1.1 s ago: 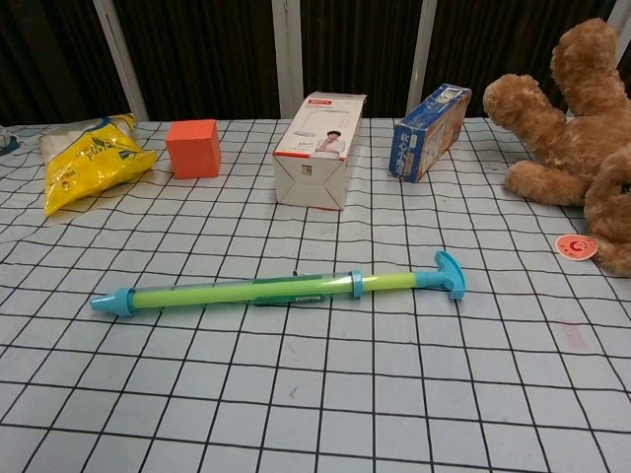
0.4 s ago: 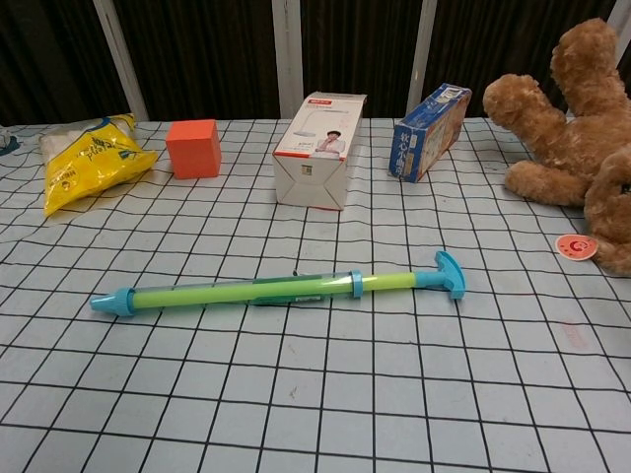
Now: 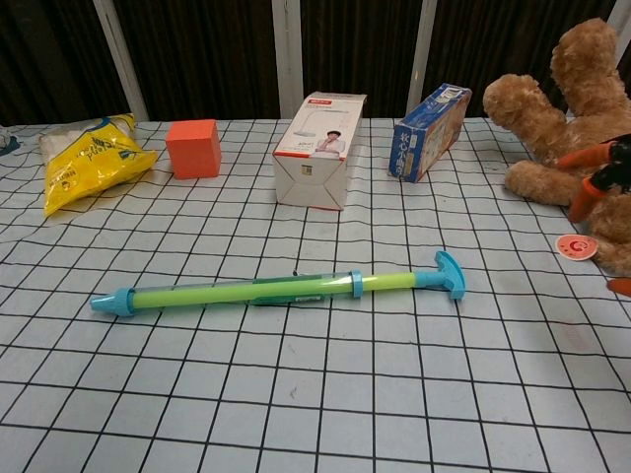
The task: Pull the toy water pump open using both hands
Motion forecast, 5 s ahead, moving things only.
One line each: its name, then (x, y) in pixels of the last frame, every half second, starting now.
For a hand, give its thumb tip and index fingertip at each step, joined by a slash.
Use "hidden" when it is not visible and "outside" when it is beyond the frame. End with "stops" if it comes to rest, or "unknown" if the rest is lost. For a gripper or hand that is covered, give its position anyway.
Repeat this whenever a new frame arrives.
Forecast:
green and blue toy water pump: (280, 289) (280, 289) (280, 289) (280, 289) (281, 288) (294, 284) (339, 273) (372, 275) (376, 278) stops
left robot hand: outside outside outside outside outside outside outside outside (61, 283)/(105, 209) (156, 290)/(183, 243) (203, 301)/(220, 264)
right robot hand: (609, 285)/(574, 219) (475, 309)/(449, 257) (434, 310)/(414, 264) (420, 298)/(406, 265) (417, 290)/(409, 267) (437, 285)/(434, 266) (480, 275)/(477, 257) (514, 280)/(511, 261) (520, 284)/(517, 265) (524, 286)/(520, 266) (523, 289)/(518, 269)

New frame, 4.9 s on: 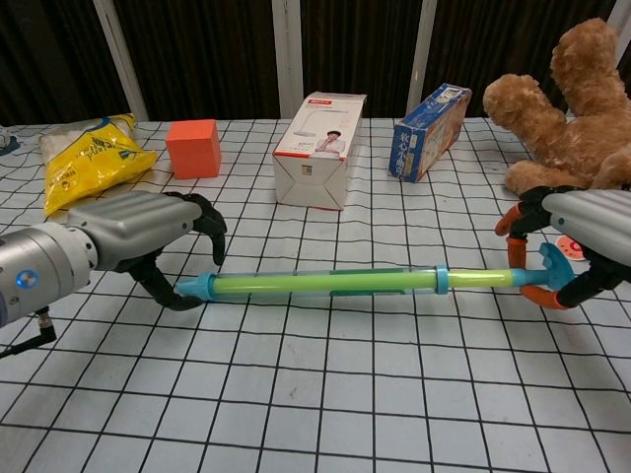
green and blue toy water pump: (377, 281) (377, 280) (378, 280) (376, 279) (369, 274) (355, 264) (353, 247) (357, 241) (359, 239) (364, 268) (359, 270)
left robot hand: (201, 301)/(219, 263) (215, 302)/(230, 269) (219, 302)/(230, 273) (215, 302)/(224, 275) (197, 296)/(206, 272) (149, 288)/(157, 266) (109, 267)/(118, 247) (87, 262)/(97, 242) (75, 257)/(84, 237) (59, 292)/(106, 218) (26, 284)/(72, 196)
right robot hand: (523, 289)/(518, 269) (523, 287)/(518, 267) (524, 286)/(519, 267) (525, 285)/(521, 265) (530, 280)/(526, 261) (555, 268)/(552, 249) (599, 251)/(597, 230) (629, 244)/(629, 222) outside outside outside

